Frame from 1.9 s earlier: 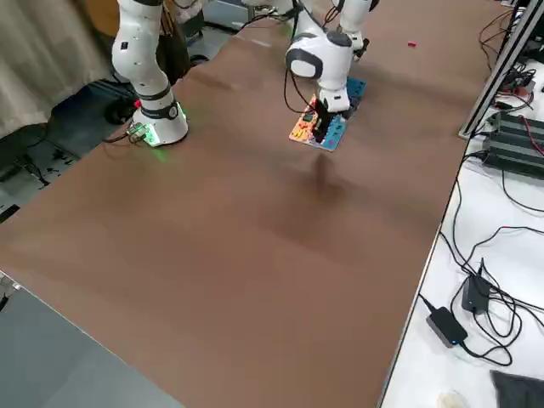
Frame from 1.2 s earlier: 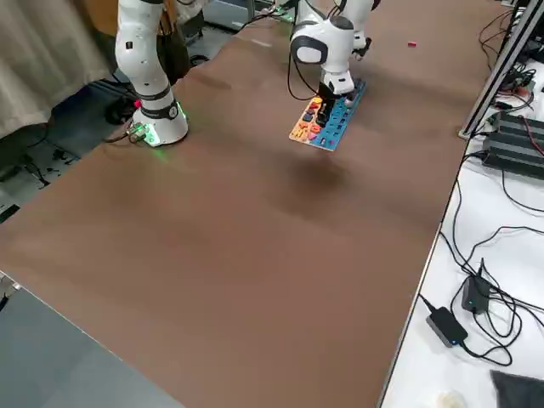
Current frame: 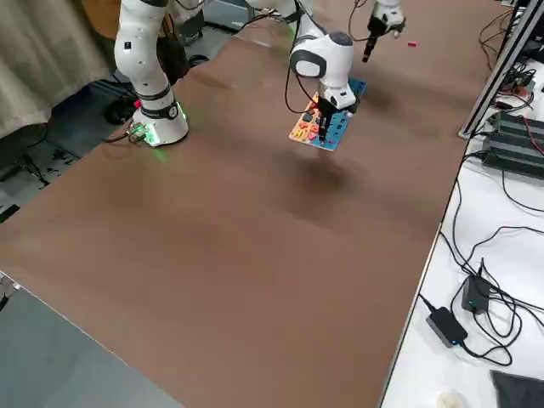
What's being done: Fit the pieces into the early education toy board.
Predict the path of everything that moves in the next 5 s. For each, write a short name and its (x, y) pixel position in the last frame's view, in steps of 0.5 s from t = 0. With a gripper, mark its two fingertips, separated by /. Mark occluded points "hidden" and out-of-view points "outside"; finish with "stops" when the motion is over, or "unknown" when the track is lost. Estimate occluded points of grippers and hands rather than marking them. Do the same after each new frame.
small red puzzle piece: (412, 44) (412, 44) (412, 44) (412, 44) (412, 44) (412, 44) (412, 44) (412, 44) (407, 45) (385, 51) (363, 57)
right gripper: (364, 62)/(366, 59) (380, 54)/(383, 52) (397, 47)/(400, 44) (414, 39)/(417, 37) (410, 47)/(412, 43) (409, 47)/(412, 43) (409, 46)/(411, 42) (408, 45)/(411, 42) (404, 45)/(406, 43) (382, 52)/(384, 49) (360, 58)/(362, 55)

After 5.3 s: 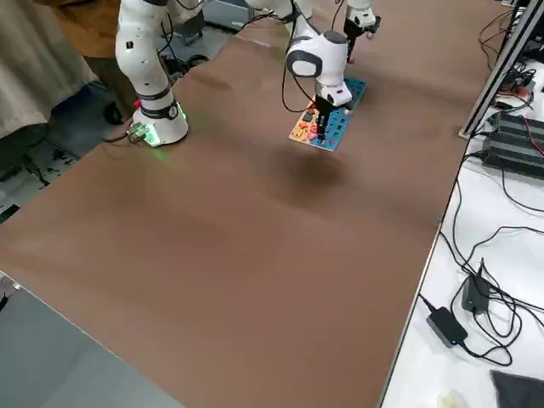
small red puzzle piece: (349, 61) (347, 68) (345, 75) hidden hidden hidden hidden hidden (343, 78) stops
right gripper: (347, 62)/(349, 59) (345, 68)/(347, 65) (343, 75)/(345, 72) (342, 76)/(344, 73) (341, 77)/(343, 75) stops

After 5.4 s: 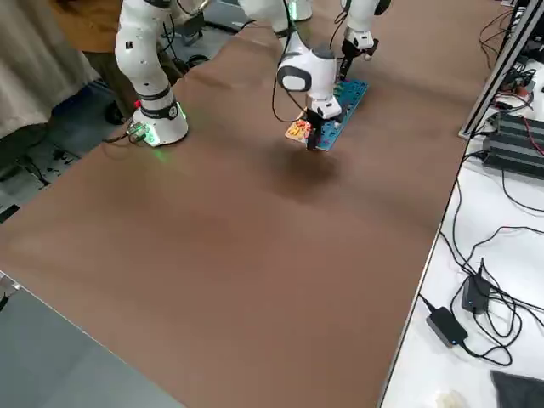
left gripper: (309, 149)/(313, 150) (309, 150)/(313, 150) (309, 149)/(313, 150) (309, 147)/(313, 149) (307, 140)/(312, 142) (305, 128)/(310, 130) (303, 116)/(308, 118) (303, 107)/(307, 109) (300, 99)/(304, 101) (288, 92)/(292, 94) (276, 85)/(280, 88)
right gripper: (341, 81)/(343, 77) (342, 82)/(344, 78) (342, 82)/(345, 78) (343, 82)/(346, 78) (345, 80)/(348, 77) (348, 77)/(351, 75) (350, 75)/(354, 72) (346, 76)/(350, 73) (341, 75)/(344, 73) (327, 68)/(330, 66) (313, 61)/(316, 60)

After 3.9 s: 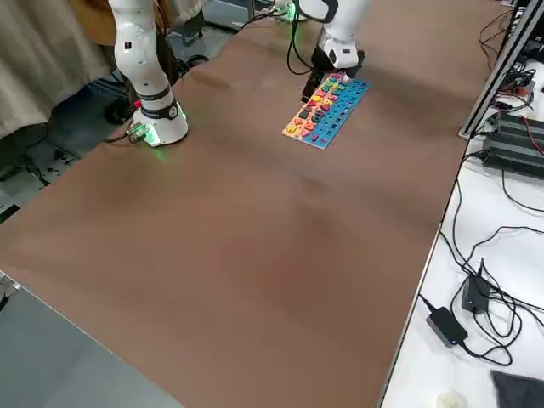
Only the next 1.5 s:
left gripper: (303, 100)/(306, 102) (290, 93)/(294, 96) (278, 87)/(282, 89) (268, 78)/(273, 81)
right gripper: (343, 76)/(347, 74) (330, 69)/(333, 67) (316, 62)/(320, 60) (298, 58)/(301, 58)

